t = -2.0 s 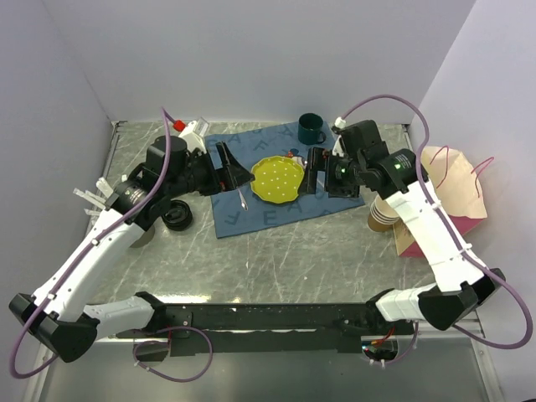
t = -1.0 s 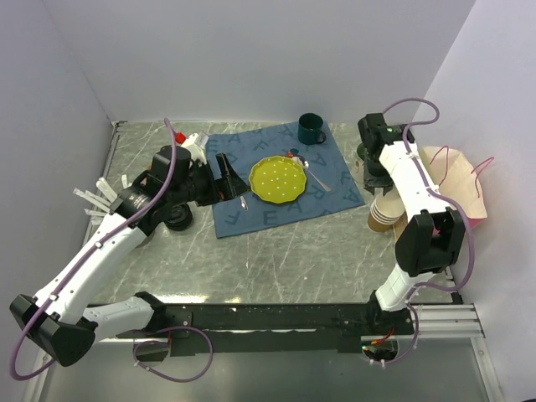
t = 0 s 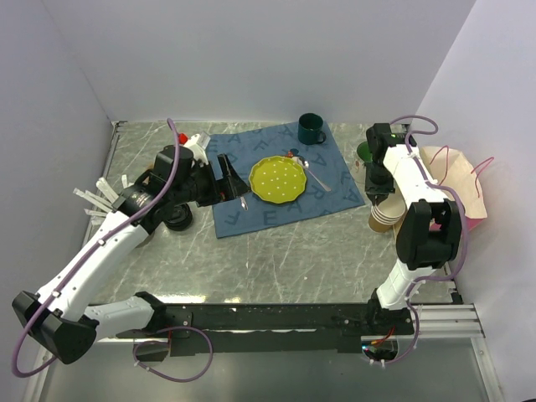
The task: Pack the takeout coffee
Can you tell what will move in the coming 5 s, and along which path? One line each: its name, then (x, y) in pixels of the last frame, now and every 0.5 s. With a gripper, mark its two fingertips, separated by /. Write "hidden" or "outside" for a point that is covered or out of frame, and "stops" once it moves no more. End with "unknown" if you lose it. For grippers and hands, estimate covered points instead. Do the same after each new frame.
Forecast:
brown paper cup: (386, 207) (386, 207) (387, 208) (388, 208) (385, 208) (384, 208) (384, 208) (384, 207) (384, 206) (385, 192) (383, 177)
robot's right gripper: (376, 204)/(377, 205) (376, 204)/(378, 204) (377, 202)/(377, 202) (380, 202)/(380, 202) (376, 203)/(376, 203) (374, 204)/(374, 204) (377, 204)/(378, 204) (374, 204)/(378, 204) (376, 203)/(376, 203) (381, 190)/(381, 190) (376, 167)/(376, 167)

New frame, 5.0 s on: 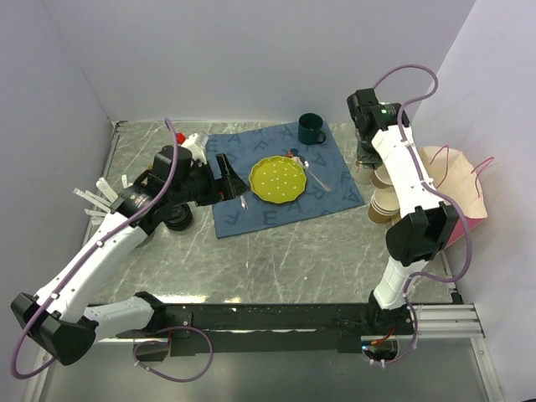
brown paper cup: (386, 175) (325, 209) (297, 252) stops
black cup lid: (177, 214) (177, 214) (177, 214) (177, 214) (177, 214) (177, 214) (177, 214) (176, 214) (174, 215) (173, 214) (195, 197)
robot's left gripper: (224, 194)/(248, 188) (195, 182)/(221, 171) (161, 186)/(186, 170) (154, 198)/(184, 182) (182, 207)/(208, 203) (182, 210)/(202, 208) (182, 211)/(194, 211) (186, 213)/(191, 213) (185, 216)/(188, 216) (186, 216)/(187, 216) (197, 194)/(198, 194)
robot's right gripper: (377, 167)/(377, 167) (313, 210)/(313, 210) (284, 253)/(284, 253) (281, 257)/(290, 251) (302, 239)/(332, 226) (315, 242)/(346, 231) (312, 244)/(344, 232) (312, 244)/(344, 232) (311, 244)/(342, 231) (310, 244)/(341, 231) (308, 238)/(339, 225)

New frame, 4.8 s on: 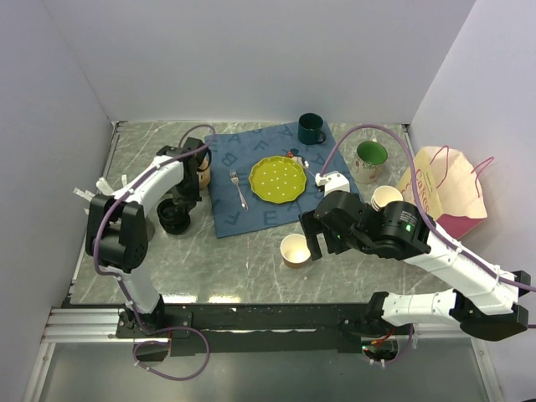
black cup lid: (173, 212) (222, 179) (243, 168) (250, 168) (253, 168) (255, 168) (268, 184) (292, 217) (305, 244) (297, 246) (295, 246)
robot's left gripper: (186, 211)/(187, 211) (230, 170)/(231, 169) (245, 160)/(245, 159) (245, 166)/(244, 165) (249, 165)/(248, 165) (250, 165)/(249, 164) (254, 169)/(249, 163) (236, 182)/(251, 171) (229, 208)/(250, 201) (230, 213)/(251, 207) (232, 214)/(252, 209)
robot's right gripper: (310, 244)/(341, 231) (309, 215)/(337, 208) (286, 187)/(293, 188) (273, 172)/(275, 177) (263, 171)/(264, 176) (261, 172)/(261, 174) (266, 180)/(266, 180) (316, 228)/(316, 228) (319, 241)/(319, 241) (310, 244)/(310, 244) (308, 245)/(308, 245)

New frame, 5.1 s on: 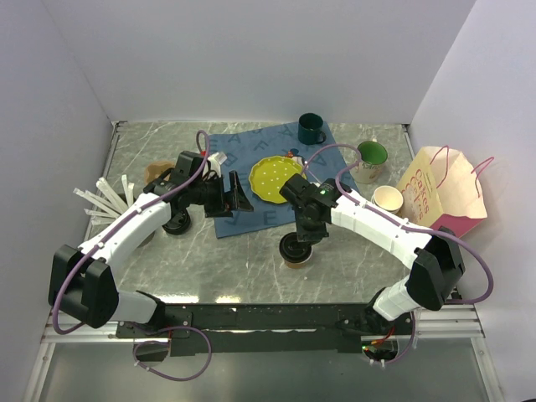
robot's left gripper: (232, 215)/(252, 209) (232, 215)/(252, 210) (232, 216)/(252, 212) (232, 217)/(252, 213) (244, 224)/(261, 222) (266, 238)/(282, 239) (277, 245)/(294, 247) (280, 246)/(295, 249) stops
robot's right gripper: (307, 245)/(307, 245) (307, 244)/(307, 244) (308, 245)/(308, 245) (310, 245)/(310, 245) (307, 242)/(316, 242) (313, 245)/(323, 246) (313, 247)/(323, 248) (317, 247)/(326, 248) (315, 244)/(322, 245) (314, 248)/(317, 249) (317, 241)/(321, 242)

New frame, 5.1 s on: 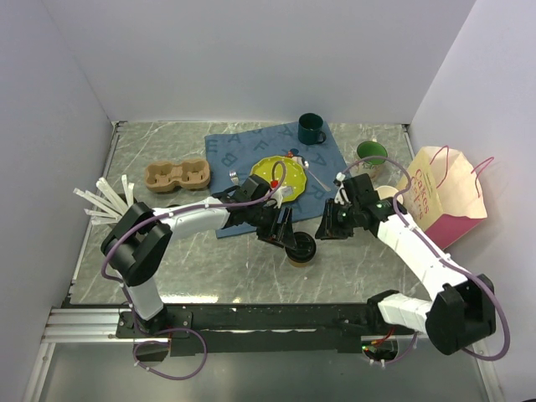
brown paper cup: (300, 251) (300, 251) (299, 250) (298, 250) (296, 249) (293, 247) (293, 247) (294, 247) (297, 247) (325, 241) (349, 238)
black cup lid: (300, 246) (300, 246) (299, 245) (298, 246) (296, 244) (294, 242) (294, 243) (295, 242) (298, 242) (327, 236) (351, 233)
robot's left gripper: (282, 246)/(295, 248) (282, 246)/(295, 249) (282, 247)/(295, 249) (282, 247)/(294, 249) (274, 244)/(290, 244) (272, 240)/(287, 240) (269, 235)/(282, 236) (268, 239)/(280, 240) (265, 237)/(280, 237) (259, 205)/(283, 206) (250, 203)/(275, 205)
robot's right gripper: (316, 236)/(321, 237) (311, 237)/(315, 238) (308, 236)/(311, 236) (309, 232)/(314, 233) (312, 229)/(319, 230) (304, 237)/(312, 237) (303, 239)/(309, 239) (306, 240)/(308, 240) (307, 240)/(309, 240) (336, 236)/(337, 236) (365, 234)/(366, 235)

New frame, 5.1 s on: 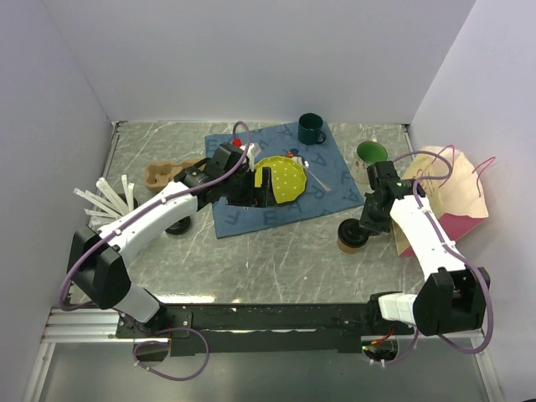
tan and pink paper bag: (440, 201) (441, 201) (439, 201) (439, 201) (439, 201) (439, 201) (439, 201) (447, 193) (441, 146) (366, 133) (300, 173)
robot's left gripper: (250, 203)/(275, 205) (245, 204)/(271, 205) (244, 197)/(270, 198) (250, 207)/(274, 209) (251, 210)/(275, 213) (252, 206)/(276, 210) (252, 206)/(276, 209) (250, 203)/(274, 206) (236, 190)/(263, 193) (192, 169)/(220, 159) (170, 171)/(198, 155)
robot's right gripper: (366, 234)/(366, 235) (358, 218)/(368, 222) (375, 159)/(390, 162) (428, 149)/(455, 154) (433, 150)/(469, 157) (416, 164)/(439, 166) (422, 173)/(428, 174) (450, 157)/(450, 157) (445, 112)/(445, 112) (332, 106)/(332, 106) (279, 197)/(279, 197)

